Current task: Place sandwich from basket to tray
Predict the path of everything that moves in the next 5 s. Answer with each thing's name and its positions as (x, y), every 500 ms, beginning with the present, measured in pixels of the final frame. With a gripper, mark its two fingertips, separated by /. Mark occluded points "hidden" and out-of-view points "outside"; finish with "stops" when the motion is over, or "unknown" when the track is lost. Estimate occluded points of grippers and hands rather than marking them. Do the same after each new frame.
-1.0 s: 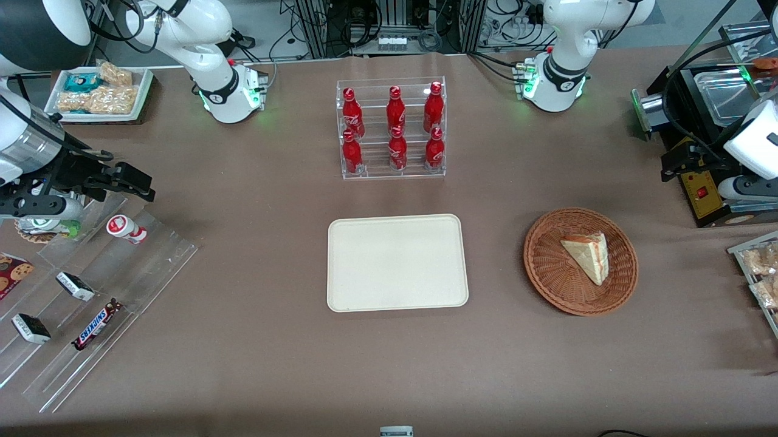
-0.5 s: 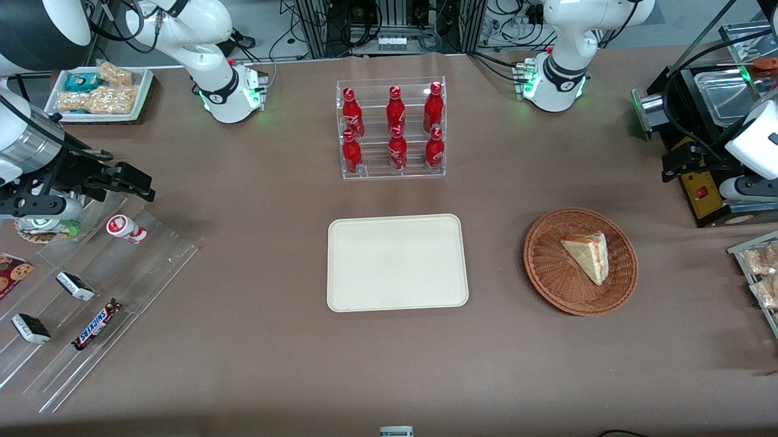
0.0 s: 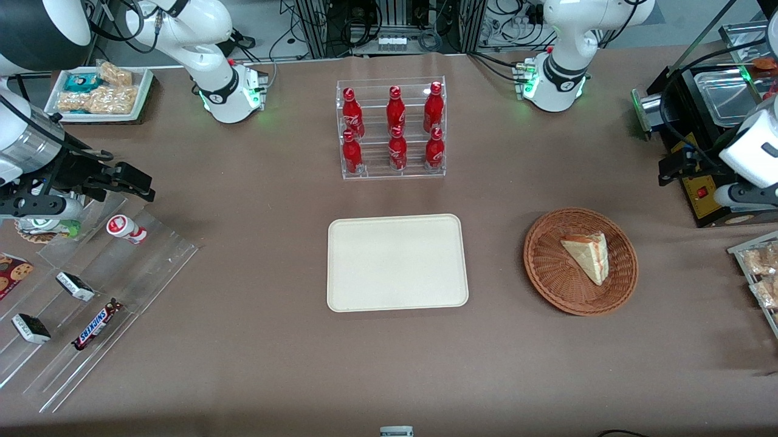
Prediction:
triangular sandwich: (588, 256) (588, 256) (588, 256) (588, 256) (588, 256) (587, 259) (511, 266) (459, 265) (408, 264) (397, 263) (397, 263)
gripper: (663, 181)/(715, 183) (629, 228)/(674, 229) (599, 247)/(634, 240) (593, 256)/(615, 233) (584, 257)/(599, 239) (588, 253)/(592, 248) (506, 255)/(512, 253) (418, 247)/(423, 246) (398, 248)/(403, 248) (386, 255)/(412, 252) (432, 238)/(473, 227)

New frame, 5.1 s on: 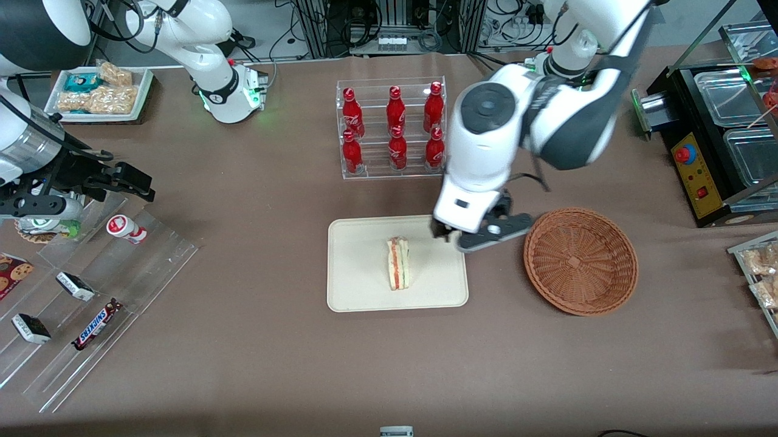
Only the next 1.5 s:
gripper: (448, 240)/(489, 226) (536, 241)/(579, 228) (592, 210)/(638, 201) (630, 172)/(678, 169)

